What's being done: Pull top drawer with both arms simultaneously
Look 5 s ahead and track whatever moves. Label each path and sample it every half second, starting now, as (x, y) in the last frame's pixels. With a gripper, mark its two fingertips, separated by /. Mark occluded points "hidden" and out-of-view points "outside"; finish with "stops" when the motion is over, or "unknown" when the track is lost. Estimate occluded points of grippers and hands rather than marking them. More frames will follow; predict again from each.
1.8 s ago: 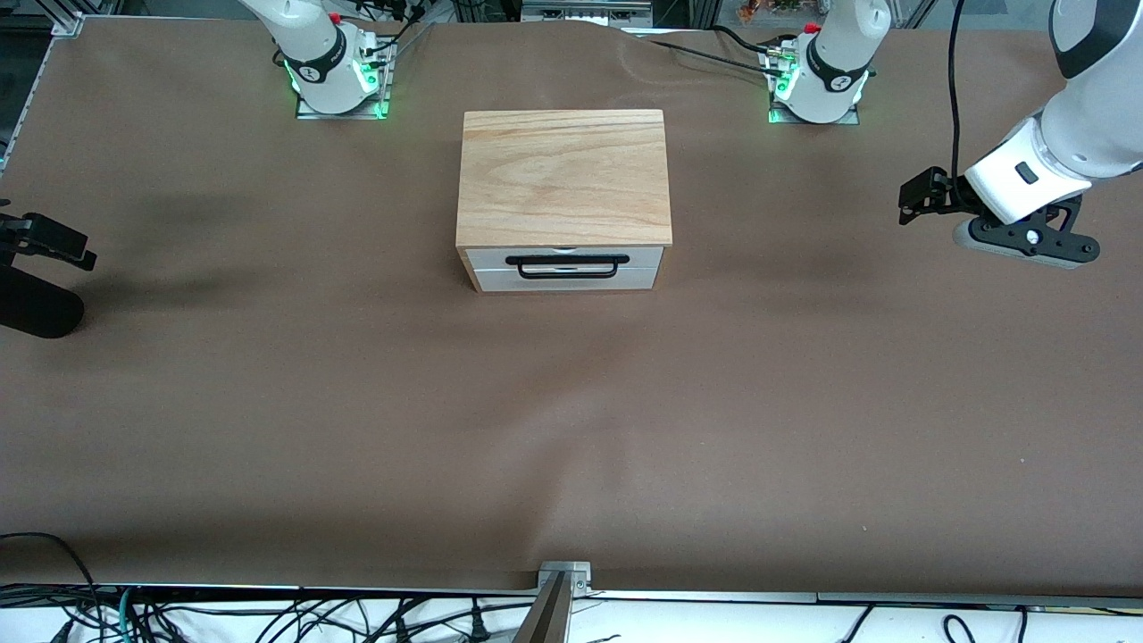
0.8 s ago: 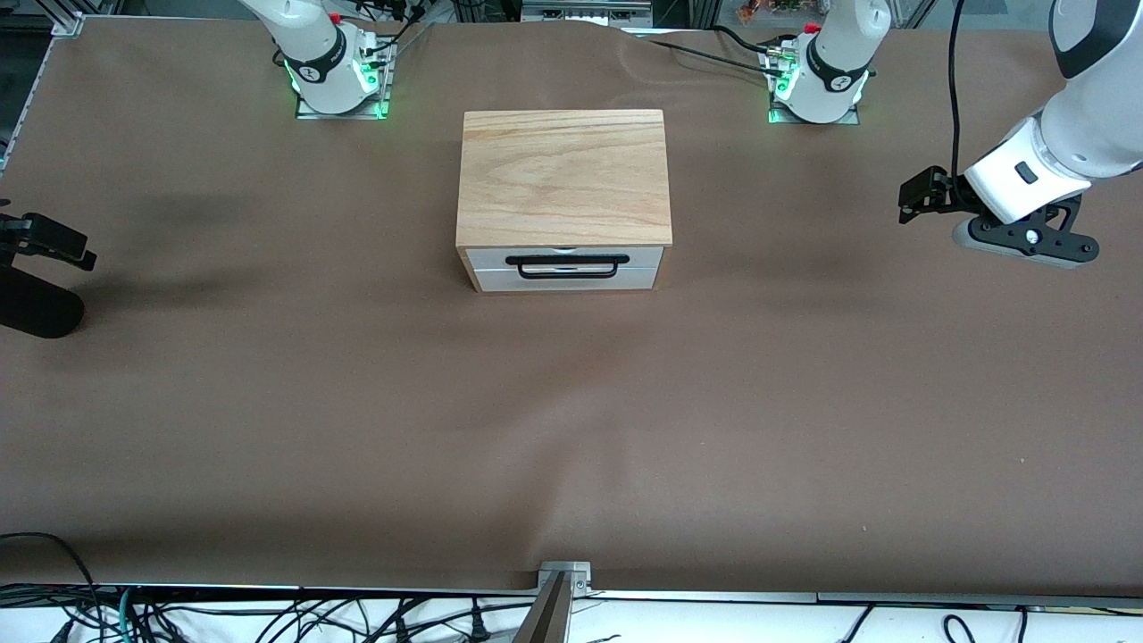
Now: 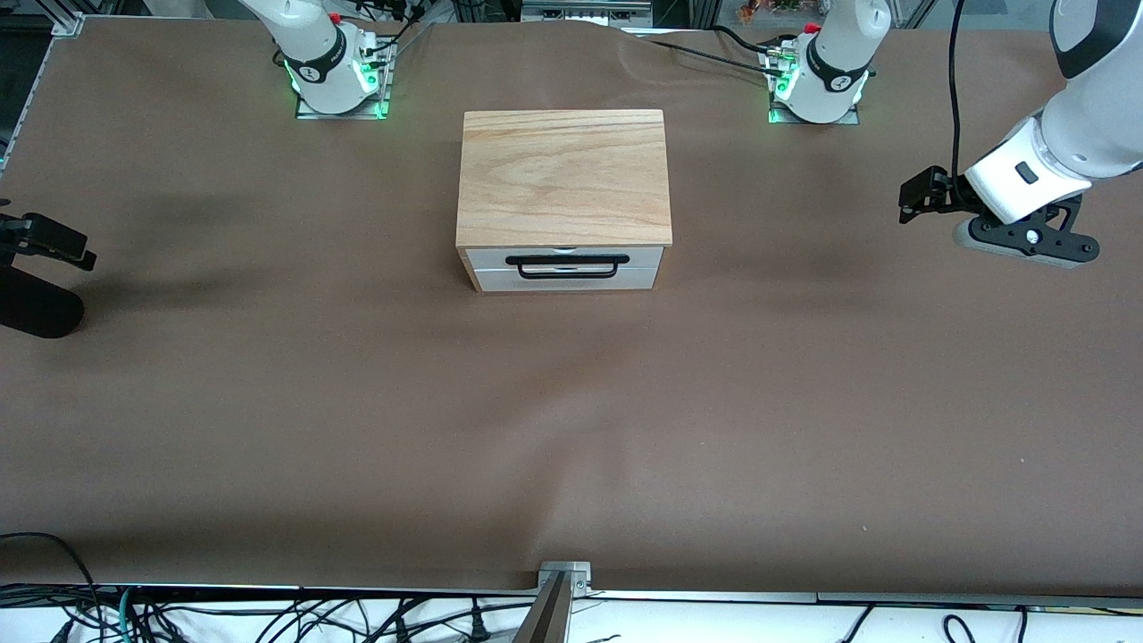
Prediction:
robot's left gripper: (904, 216)/(971, 230) (904, 216)/(970, 230) (896, 222)/(961, 236) (854, 262)/(912, 275) (790, 295)/(841, 307) (722, 302)/(763, 312) (671, 305)/(695, 315) (626, 279)/(634, 299) (610, 253)/(613, 279) (609, 254)/(612, 275) (605, 257)/(607, 270)
robot's right gripper: (15, 258)/(89, 263) (15, 258)/(89, 263) (49, 266)/(122, 267) (165, 296)/(225, 290) (299, 329)/(335, 325) (415, 352)/(428, 340) (480, 335)/(482, 316) (507, 312)/(506, 287) (532, 294)/(529, 268) (537, 286)/(535, 260) (540, 284)/(538, 262)

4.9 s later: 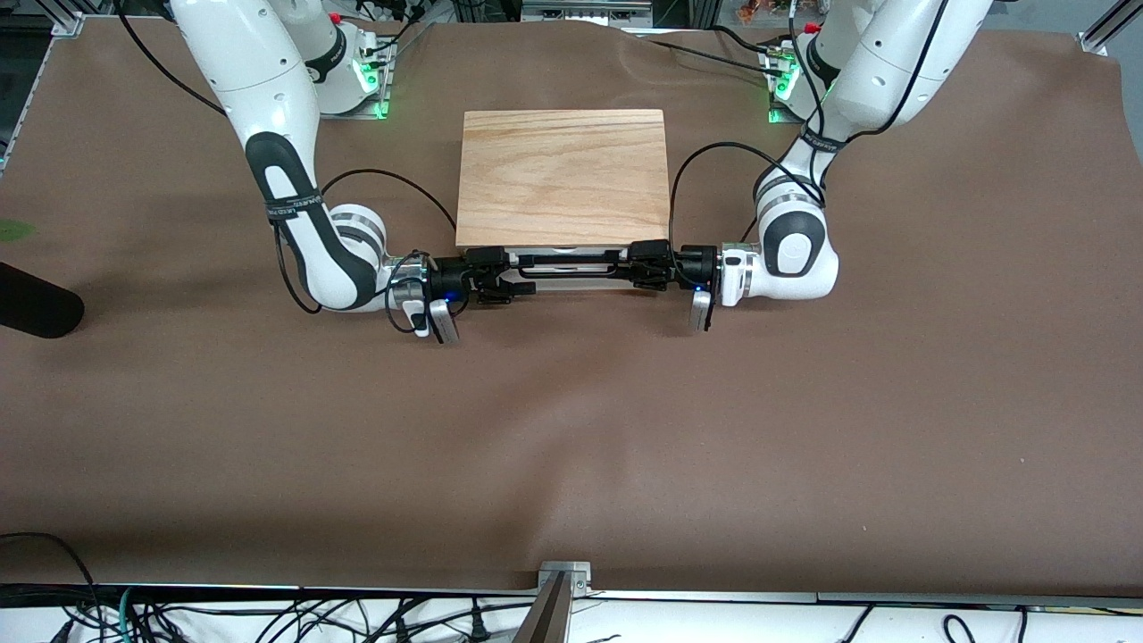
white-fronted wooden top drawer with black handle: (564, 197) (564, 197) (564, 197) (564, 197) (564, 198) (564, 202) (564, 215) (564, 234) (566, 251) (566, 262) (566, 272)
robot's left gripper: (606, 257)/(608, 272) (603, 260)/(605, 268) (603, 260)/(604, 268) (603, 262)/(604, 268) (603, 262)/(604, 268) (602, 265)/(603, 271) (602, 279)/(603, 283) (603, 302)/(603, 305) (604, 322)/(604, 324) (604, 337)/(605, 339) (606, 346)/(606, 348)
robot's right gripper: (537, 285)/(536, 260) (543, 279)/(543, 267) (544, 278)/(543, 268) (544, 274)/(544, 269) (545, 275)/(544, 270) (546, 279)/(546, 274) (546, 292)/(546, 287) (546, 314)/(546, 310) (547, 334)/(546, 330) (547, 349)/(546, 345) (548, 359)/(548, 356)

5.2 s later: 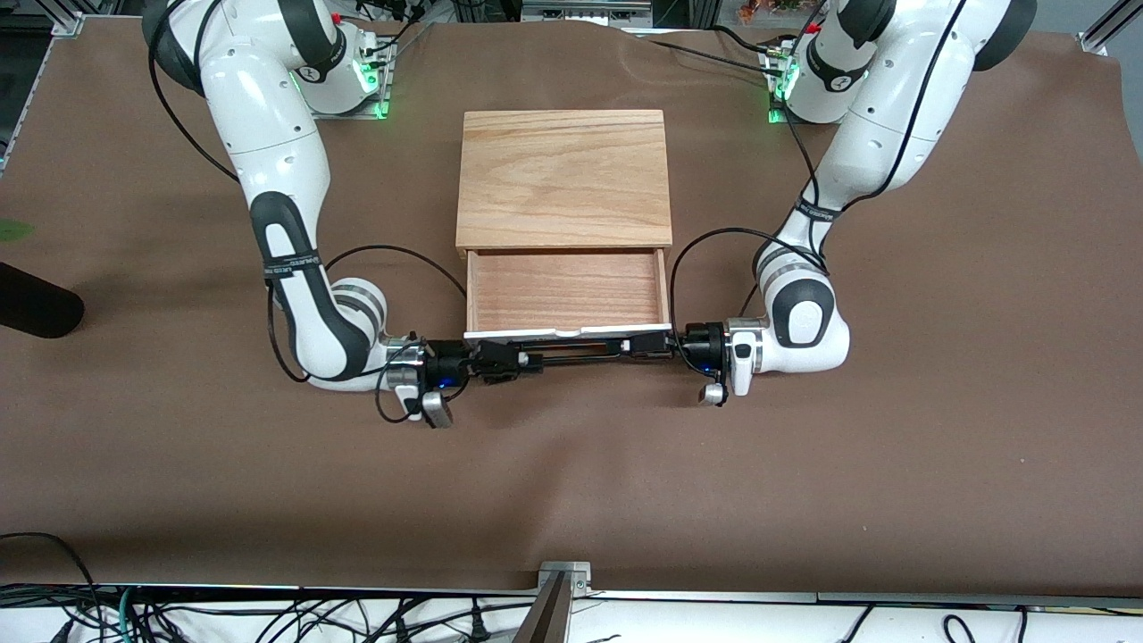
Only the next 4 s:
robot's left gripper: (608, 347)/(609, 349) (628, 343)/(630, 348) (702, 333)/(718, 346) (784, 308)/(824, 336) (868, 239)/(924, 263) (931, 212)/(996, 225) stops
robot's right gripper: (544, 366)/(544, 361) (513, 392)/(513, 374) (430, 400)/(445, 382) (320, 382)/(357, 366) (245, 342)/(302, 341) (139, 307)/(200, 315) (58, 287)/(130, 297) (42, 250)/(112, 259) (69, 239)/(137, 246)

